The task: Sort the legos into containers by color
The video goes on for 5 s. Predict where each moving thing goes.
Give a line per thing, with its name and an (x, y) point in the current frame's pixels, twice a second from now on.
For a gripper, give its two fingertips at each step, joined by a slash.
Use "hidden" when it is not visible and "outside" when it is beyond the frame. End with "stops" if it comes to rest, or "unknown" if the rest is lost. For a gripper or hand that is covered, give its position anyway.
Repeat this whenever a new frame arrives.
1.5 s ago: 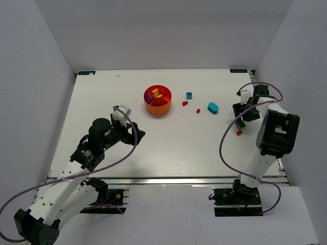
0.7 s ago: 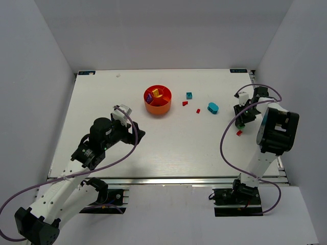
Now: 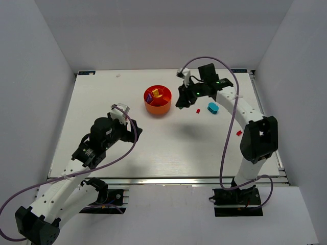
green lego brick: (180, 106) hidden hidden hidden hidden hidden (163, 105) stops
robot's left gripper: (127, 123)/(142, 129) (124, 123)/(139, 127) (124, 122)/(139, 127) (124, 122)/(139, 127) (125, 123)/(138, 126) (129, 125)/(137, 126) (122, 121)/(138, 117) (117, 118)/(129, 107) (117, 124)/(125, 111) (116, 122)/(122, 110) (116, 119)/(121, 108)
robot's right gripper: (176, 105)/(179, 101) (156, 99)/(160, 96) (156, 95)/(160, 93) (155, 97)/(161, 94) (156, 99)/(162, 95) (182, 99)/(188, 94) (198, 112)/(205, 106) (204, 112)/(211, 107) (204, 113)/(210, 107) (207, 113)/(213, 107) (208, 112)/(214, 107)

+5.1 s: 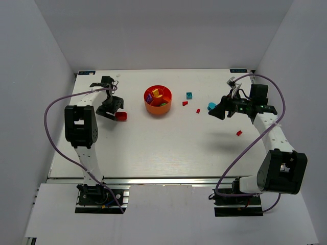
large rounded red lego: (121, 116) (123, 107) (125, 98) (140, 76) (151, 71) (156, 76) (156, 82) (156, 85) hidden hidden hidden
robot's left gripper: (116, 120)/(121, 109) (118, 117)/(121, 111) (121, 97)/(126, 93) (138, 71)/(143, 72) (151, 67)/(155, 70) (155, 74)/(159, 78) (155, 80)/(158, 84) (154, 82)/(158, 87) (151, 76)/(154, 78) (134, 81)/(145, 85) (125, 109)/(139, 115)
robot's right gripper: (209, 112)/(215, 107) (209, 113)/(215, 108) (210, 113)/(216, 108) (210, 113)/(215, 109) (209, 115)/(214, 110) (209, 115)/(214, 111) (210, 115)/(214, 111) (210, 115)/(214, 111) (209, 117)/(213, 112) (211, 120)/(219, 112) (210, 109)/(218, 102)

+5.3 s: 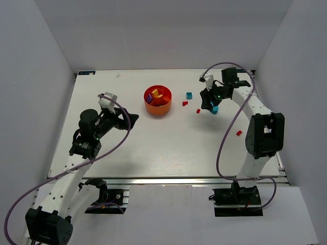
small red lego brick: (239, 133) (239, 133) (239, 133) (239, 133) (239, 133) (239, 133) (234, 127) (206, 84) (169, 80) (158, 80) (156, 82)
robot's right gripper: (202, 107)/(207, 102) (225, 119)/(237, 114) (236, 130)/(243, 131) (235, 132)/(244, 136) (237, 129)/(243, 132) (237, 130)/(242, 133) (237, 130)/(239, 132) (204, 84)/(206, 84) (168, 80)/(169, 79) (157, 80)/(158, 79) (155, 83)/(156, 82)

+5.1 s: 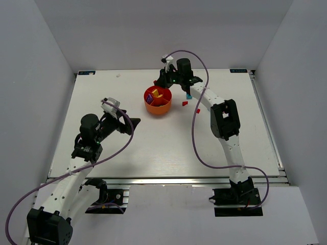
red wedge lego: (185, 103) (185, 103) (185, 103) (185, 103) (185, 103) hidden hidden hidden hidden (159, 74) hidden
robot's left gripper: (127, 111)/(140, 119) (128, 111)/(141, 119) (150, 103)/(152, 104) (174, 98)/(183, 103) (183, 95)/(191, 101) (181, 100)/(188, 105) (182, 100)/(188, 104) (186, 102)/(188, 103) (180, 75)/(183, 77) (148, 82)/(150, 83) (149, 88)/(152, 89)
robot's right gripper: (155, 84)/(156, 83) (154, 87)/(158, 83) (174, 77)/(174, 77) (207, 103)/(211, 102) (219, 102)/(220, 101) (219, 104)/(221, 103) (219, 104)/(221, 103) (219, 105)/(221, 103) (220, 105)/(221, 104) stops

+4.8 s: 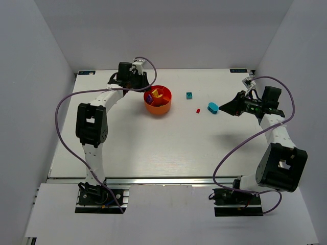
tiny red lego: (198, 111) (198, 111) (198, 111) (198, 111) (198, 111) (197, 109) (194, 105) (167, 71) (158, 78) hidden hidden
robot's left gripper: (148, 88)/(151, 89) (147, 86)/(153, 88) (140, 82)/(141, 83) (116, 106)/(130, 107) (111, 111)/(127, 111) stops
robot's right gripper: (219, 107)/(221, 106) (219, 107)/(221, 106) (209, 112)/(215, 107) (197, 109)/(203, 108) (195, 111)/(202, 111) (197, 111)/(201, 111) (195, 107)/(198, 107) (164, 68)/(166, 67) (158, 81)/(160, 81) (157, 87)/(159, 87) (156, 90)/(160, 88)

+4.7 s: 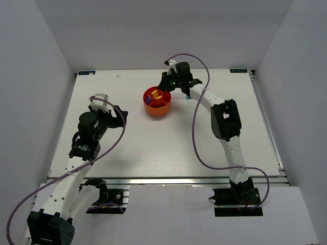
green lego brick: (160, 107) (153, 106) (148, 106) (148, 106) (148, 106) (148, 106) (148, 106) (148, 106) (148, 106) (148, 106) hidden
teal oval lego: hidden hidden (213, 108) (213, 108) (213, 108) (213, 108) (213, 108) (212, 108) (207, 112) (191, 122) (189, 126)
robot's left gripper: (111, 110)/(127, 111) (111, 110)/(127, 111) (114, 110)/(128, 112) (129, 112)/(137, 116) (129, 112)/(140, 117) (132, 113)/(142, 118) (133, 114)/(143, 119) (134, 114)/(144, 119) (145, 118)/(152, 121) (167, 123)/(174, 123) (178, 126)/(188, 127)
robot's right gripper: (157, 89)/(159, 88) (155, 87)/(160, 85) (163, 85)/(167, 83) (193, 95)/(203, 89) (208, 104)/(220, 98) (208, 106)/(219, 100) (208, 111)/(217, 106) (210, 113)/(216, 109) (207, 118)/(211, 113) (189, 129)/(191, 121) (187, 134)/(188, 125)

